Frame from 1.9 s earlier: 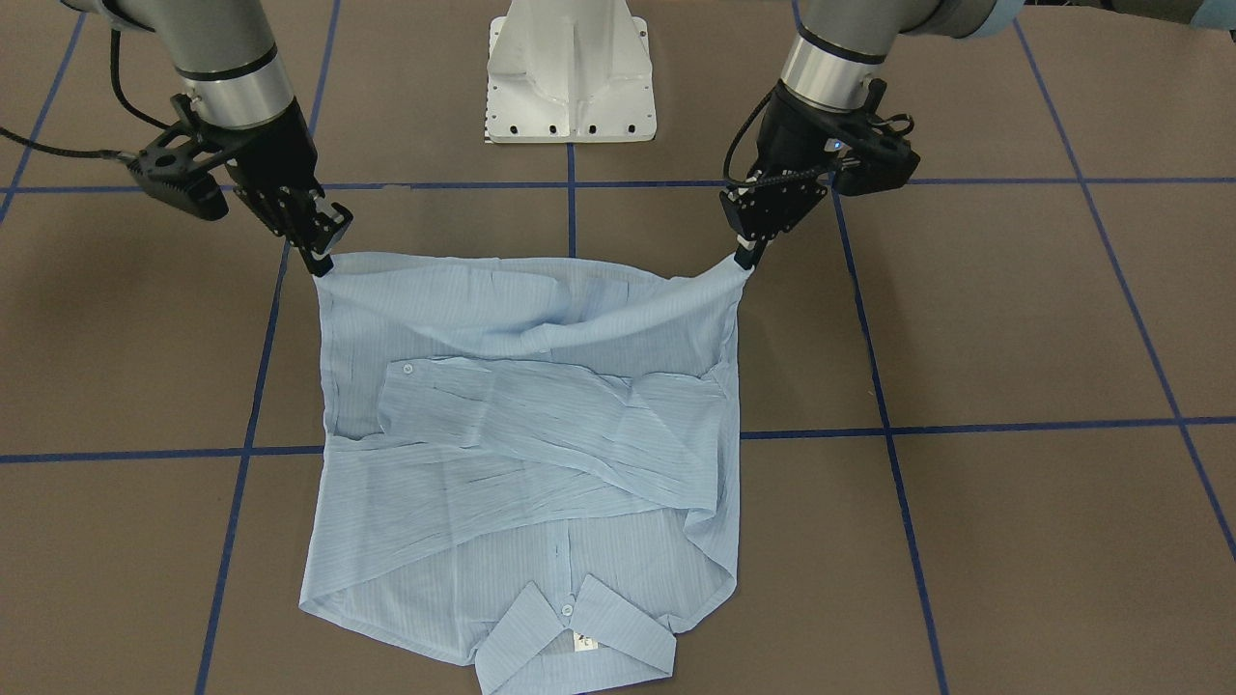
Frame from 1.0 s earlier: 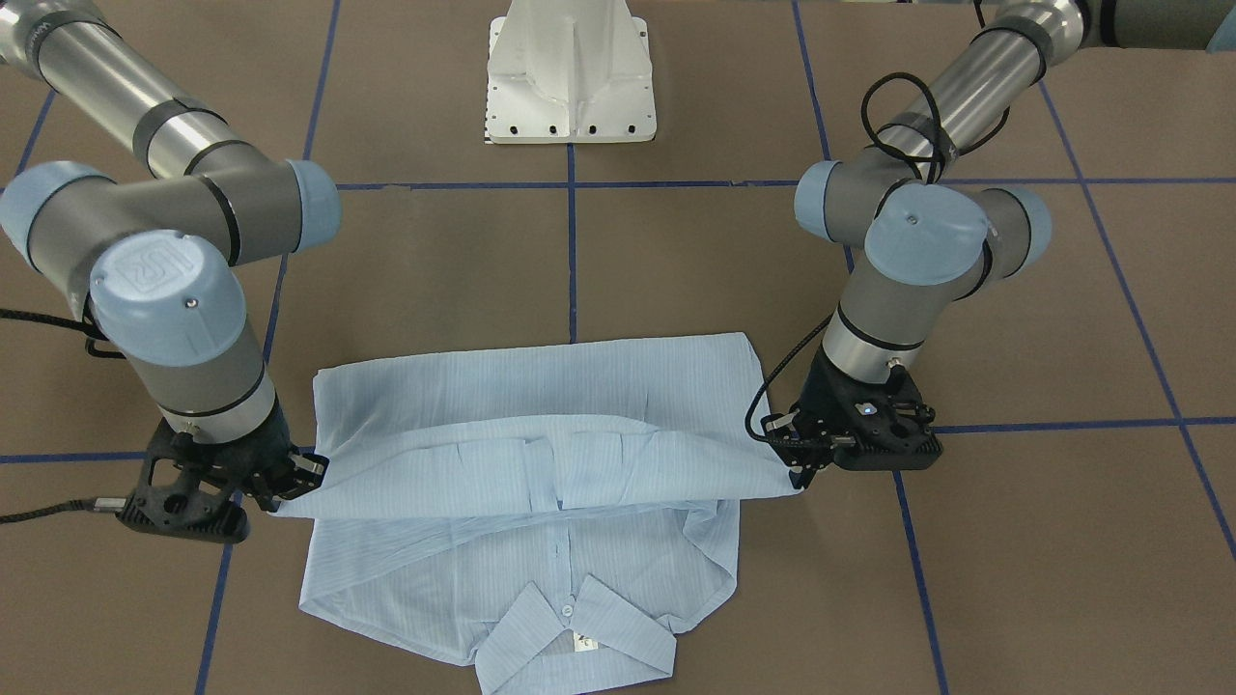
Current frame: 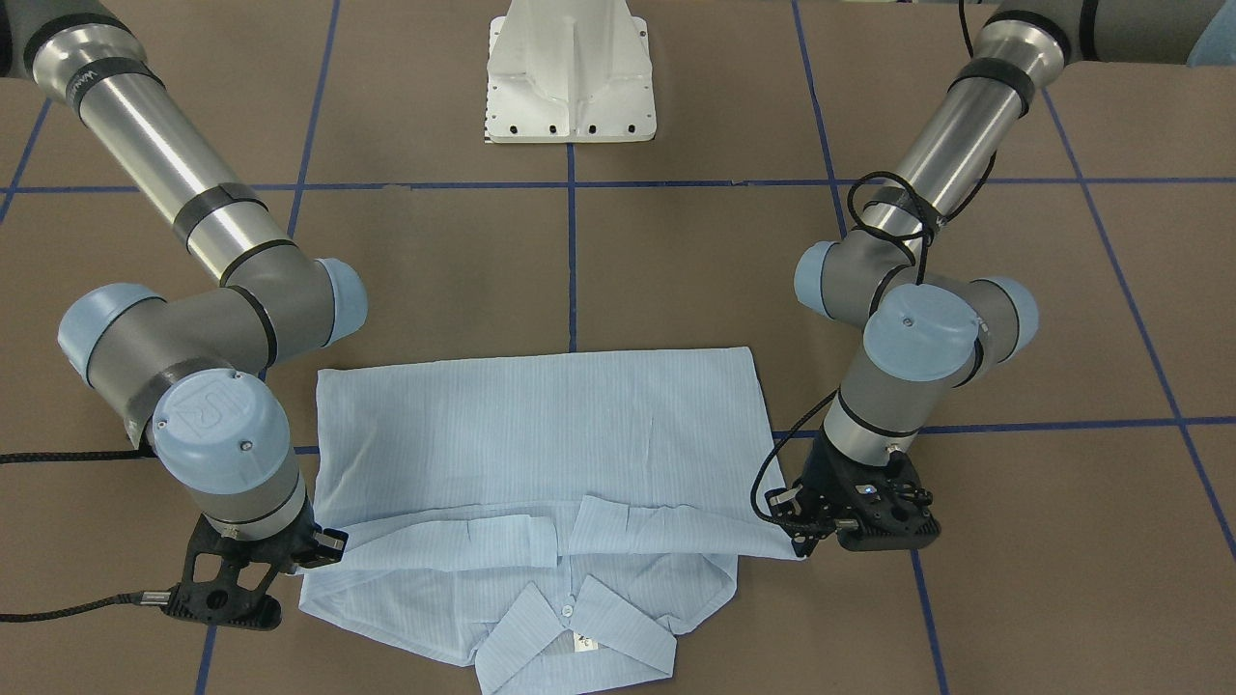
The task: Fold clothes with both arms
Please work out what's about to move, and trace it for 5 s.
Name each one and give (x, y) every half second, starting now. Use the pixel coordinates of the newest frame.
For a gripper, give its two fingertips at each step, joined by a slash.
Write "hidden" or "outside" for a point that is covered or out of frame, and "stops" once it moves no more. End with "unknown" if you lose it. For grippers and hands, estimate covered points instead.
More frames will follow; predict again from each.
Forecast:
light blue shirt: (541, 502) (542, 502) (543, 502) (543, 502) (543, 502) (543, 502) (543, 502) (543, 502) (543, 502) (527, 463) (507, 411)
robot's left gripper: (798, 551)/(798, 551) (808, 559)/(802, 559) (825, 557)/(785, 560) (826, 548)/(787, 551) (832, 544)/(793, 548) (834, 544)/(795, 547) (836, 543)/(797, 546) (837, 541)/(798, 545) (836, 540)/(798, 545) (836, 540)/(798, 544) (806, 492)/(769, 495)
robot's right gripper: (292, 563)/(292, 563) (294, 570)/(294, 570) (328, 566)/(292, 559) (362, 446)/(307, 429) (346, 403)/(304, 381) (346, 423)/(316, 396) (341, 412)/(312, 385) (339, 403)/(309, 375) (341, 395)/(320, 377) (333, 376)/(333, 376) (360, 267)/(359, 267)

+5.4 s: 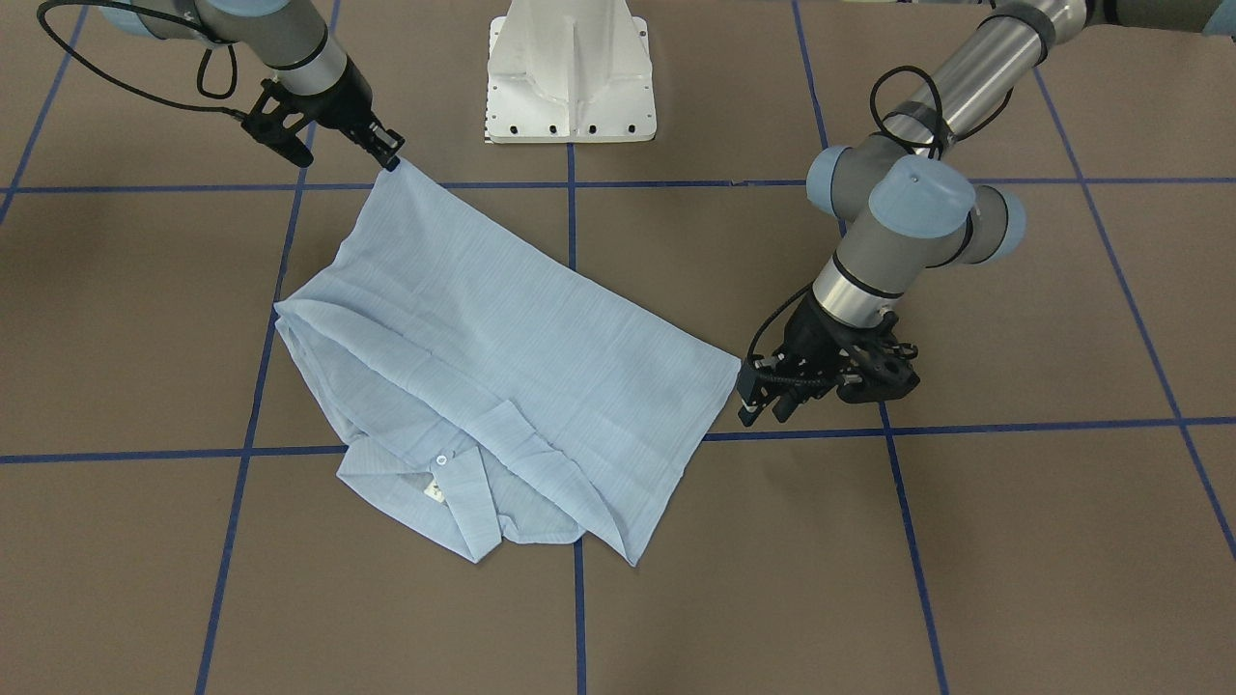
light blue shirt: (492, 375) (489, 349) (485, 323) (481, 298) (481, 297) (481, 297) (512, 330) (546, 366) (573, 391) (595, 411) (595, 411)
robot's left gripper: (776, 422)/(744, 425) (743, 347)/(714, 351) (697, 295)/(668, 304) (686, 290)/(658, 301) (687, 296)/(662, 305) (679, 305)/(670, 308) (695, 347)/(694, 347) (730, 510)/(730, 510) (764, 536)/(745, 539) (813, 439)/(784, 439) (839, 404)/(812, 402)
robot's right gripper: (394, 168)/(393, 168) (420, 86)/(420, 86) (428, 106)/(403, 83) (416, 160)/(378, 119) (415, 165)/(378, 124) (414, 170)/(377, 129) (415, 171)/(378, 130) (413, 182)/(378, 141) (452, 219)/(415, 182) (515, 210)/(456, 196) (539, 219)/(476, 230)

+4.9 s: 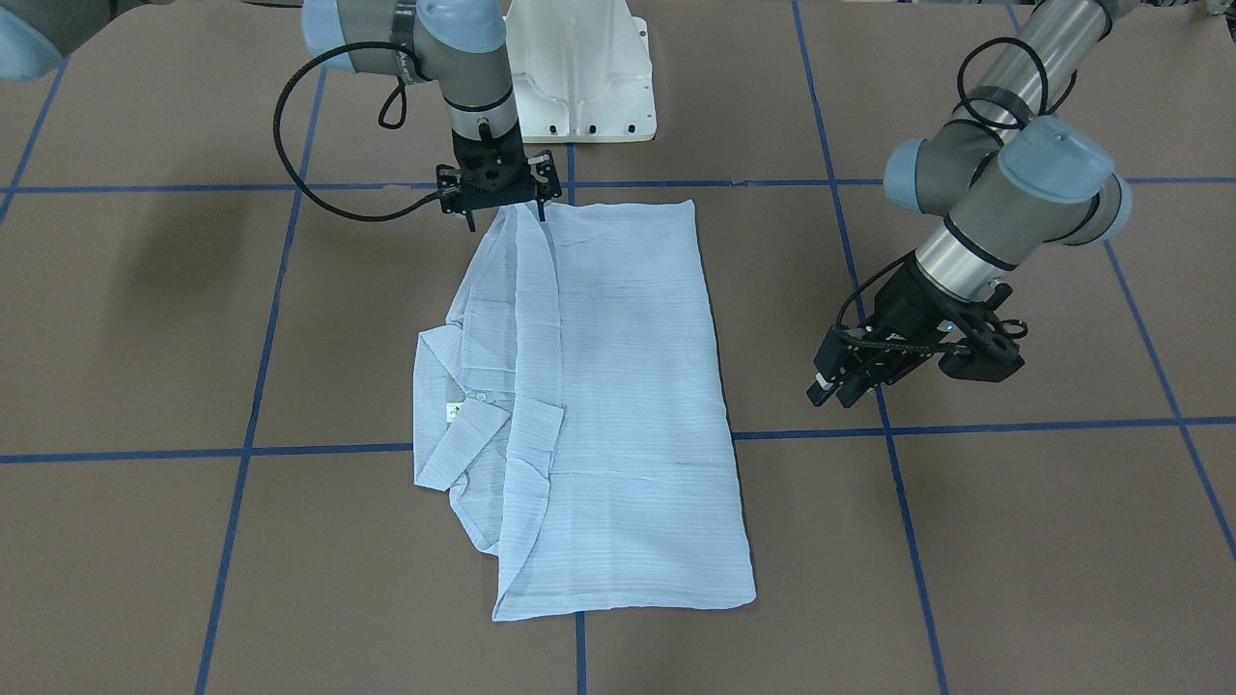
robot's right gripper: (539, 218)/(476, 227) (550, 229)/(491, 248) (538, 238)/(481, 256) (485, 239)/(425, 256) (438, 232)/(376, 246) (482, 216)/(420, 215) (514, 211)/(468, 183) (518, 225)/(489, 191) (520, 229)/(493, 194) (522, 230)/(496, 195) (530, 237)/(504, 203)

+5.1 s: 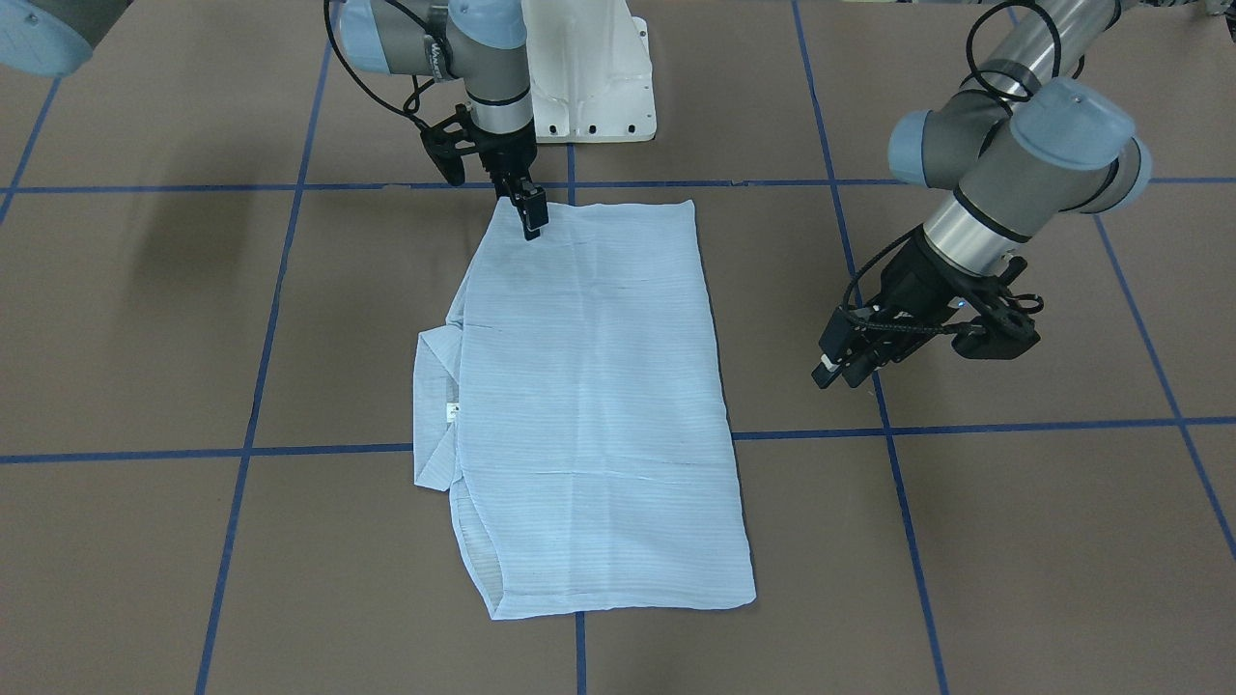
robot's left gripper: (846, 383)/(817, 384) (845, 383)/(817, 384) (845, 382)/(817, 383) (839, 376)/(812, 379) (749, 287)/(728, 293) (697, 210)/(679, 219) (681, 194)/(665, 203) (673, 191)/(656, 200) (677, 195)/(659, 205) (671, 195)/(653, 205) (664, 203)/(657, 207)
robot's right gripper: (531, 238)/(506, 205) (529, 233)/(513, 211) (524, 226)/(518, 218) (518, 224)/(517, 223) (501, 219)/(500, 218) (501, 213)/(500, 212) stops

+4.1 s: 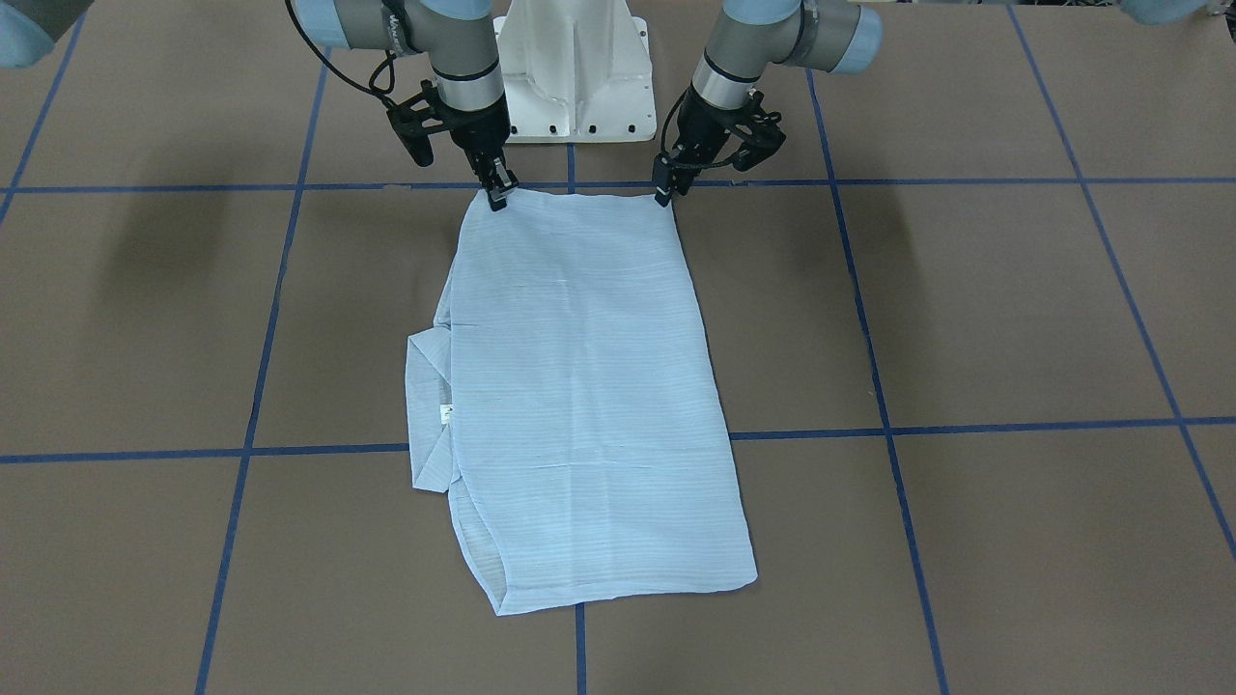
light blue shirt: (583, 404) (582, 402) (580, 400) (578, 399) (576, 398) (574, 399) (577, 419) (580, 438) (583, 458) (583, 463) (583, 469)
robot's left gripper: (677, 195)/(659, 205) (670, 195)/(652, 205) (661, 205)/(660, 206) (654, 187)/(654, 187) (655, 161)/(655, 161) (690, 255)/(690, 256) (729, 372)/(729, 372) (743, 459)/(743, 459) (735, 506)/(735, 506) (750, 533)/(750, 534) (761, 539)/(753, 546)
robot's right gripper: (498, 209)/(498, 208) (498, 208)/(497, 208) (497, 208)/(497, 207) (499, 202)/(499, 202) (488, 179)/(487, 179) (479, 243)/(479, 242) (501, 350)/(500, 349) (520, 438)/(519, 436) (519, 498)/(519, 497) (514, 532)/(513, 531) (525, 555)/(516, 545)

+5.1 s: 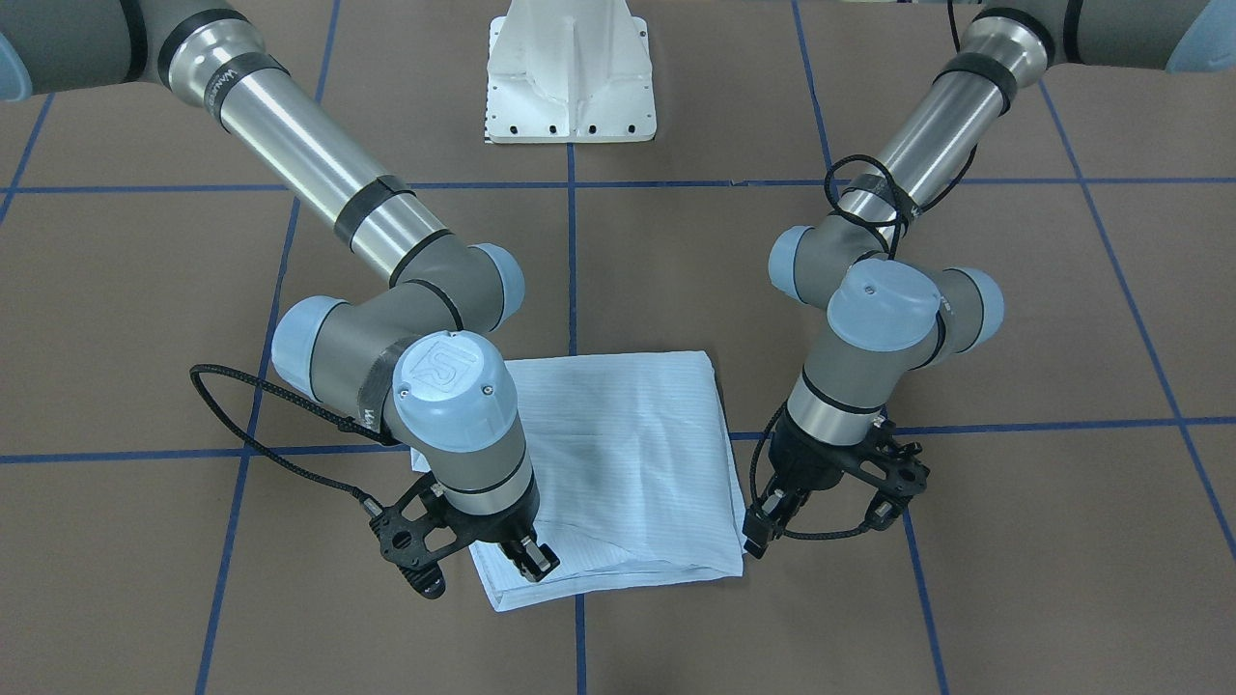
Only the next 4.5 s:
robot's left gripper: (766, 537)/(754, 550) (791, 541)/(768, 564) (873, 480)/(837, 485) (1073, 437)/(1025, 425) outside/(1204, 367) outside outside stops
robot's right gripper: (526, 564)/(511, 546) (519, 612)/(466, 554) (373, 574)/(305, 527) (125, 526)/(43, 505) outside outside outside outside outside outside

